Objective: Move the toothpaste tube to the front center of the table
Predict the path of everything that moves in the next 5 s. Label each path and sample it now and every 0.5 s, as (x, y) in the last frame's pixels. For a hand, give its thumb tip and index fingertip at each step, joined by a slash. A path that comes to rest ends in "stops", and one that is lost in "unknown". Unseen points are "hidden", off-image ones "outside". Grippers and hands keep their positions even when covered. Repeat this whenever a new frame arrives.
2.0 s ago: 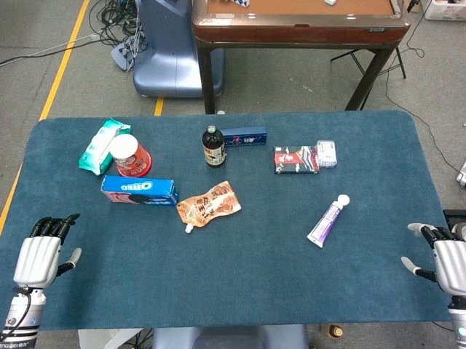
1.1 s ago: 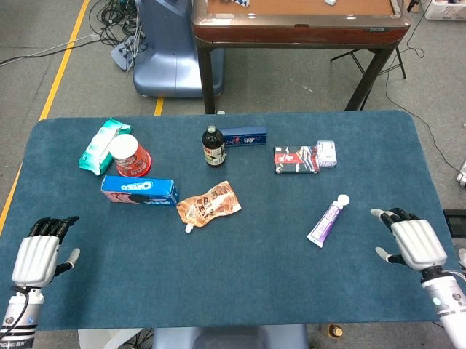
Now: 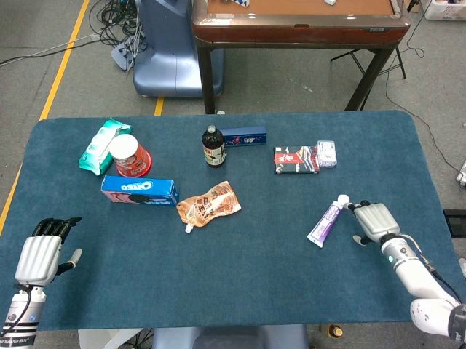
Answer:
purple and white toothpaste tube: (327, 222) (328, 220) (307, 219) (308, 219) (308, 219) (309, 224) (309, 224) (309, 225) (305, 229) stops
left robot hand: (79, 250)/(81, 218) (79, 250)/(81, 218) (76, 250)/(76, 218) (79, 250)/(81, 218) (75, 252)/(76, 220) (74, 252)/(76, 220) (75, 252)/(76, 220) (74, 253)/(75, 221) (73, 255)/(73, 223) stops
right robot hand: (354, 237)/(344, 205) (337, 231)/(327, 199) (307, 233)/(293, 201) (320, 225)/(303, 187) (297, 222)/(281, 184) (287, 247)/(267, 209) (303, 230)/(287, 190) (300, 240)/(283, 201) (298, 251)/(280, 213) (306, 242)/(294, 214) (308, 238)/(300, 215)

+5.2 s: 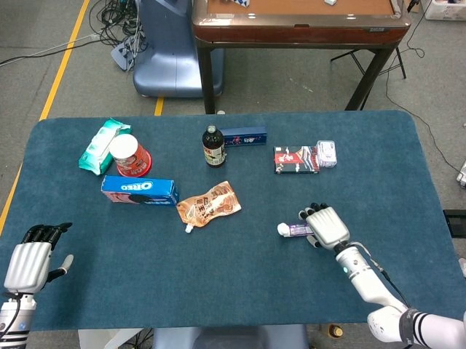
purple and white toothpaste tube: (305, 229) (306, 229) (307, 229) (302, 226) (291, 220) (266, 221) (245, 224) (229, 227) (229, 225) (228, 224) (225, 220)
left robot hand: (71, 256)/(71, 224) (70, 257)/(70, 225) (69, 257)/(70, 225) (72, 254)/(73, 222) (88, 245)/(94, 213) (120, 239)/(134, 202) (150, 243)/(171, 213) (174, 248)/(201, 226) (176, 249)/(201, 227) (175, 247)/(199, 225) (173, 246)/(196, 225)
right robot hand: (308, 237)/(300, 216) (308, 238)/(300, 218) (309, 237)/(301, 220) (306, 232)/(299, 216) (297, 226)/(289, 210) (275, 225)/(264, 209) (254, 228)/(241, 213) (238, 229)/(224, 216) (236, 228)/(223, 215) (235, 227)/(222, 213) (232, 222)/(220, 206)

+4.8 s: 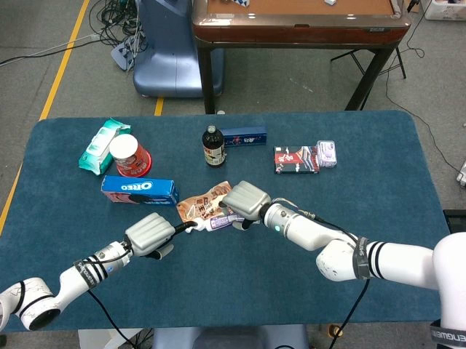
purple and white toothpaste tube: (226, 221) (224, 217) (225, 215) (215, 223) (203, 236) (186, 238) (169, 239) (165, 236) (163, 235) (161, 236) (177, 243)
left robot hand: (173, 246)/(197, 224) (173, 246)/(195, 225) (155, 233)/(173, 204) (138, 213)/(141, 182) (118, 199)/(125, 174) (129, 203)/(134, 174) (151, 211)/(157, 180) (153, 209)/(159, 177) (155, 212)/(165, 179) (156, 214)/(169, 180) (143, 213)/(151, 179)
right robot hand: (234, 224)/(221, 208) (230, 220)/(218, 204) (231, 219)/(222, 202) (222, 229)/(218, 212) (210, 243)/(207, 227) (192, 246)/(189, 230) (175, 246)/(173, 230) (170, 243)/(168, 228) (167, 242)/(166, 227) (164, 242)/(164, 227) (179, 248)/(177, 234)

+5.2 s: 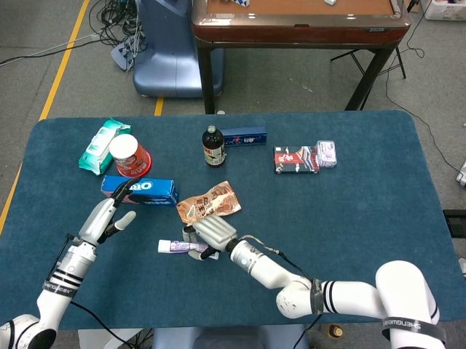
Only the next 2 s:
purple and white toothpaste tube: (188, 248) (193, 255) (189, 260) stops
left robot hand: (134, 213)/(139, 178) (130, 216)/(135, 180) (135, 222)/(127, 178) (105, 222)/(100, 175) (86, 242)/(81, 195)
right robot hand: (189, 252)/(186, 238) (199, 252)/(188, 240) (233, 222)/(219, 199) (330, 198)/(330, 188) (398, 228)/(400, 221)

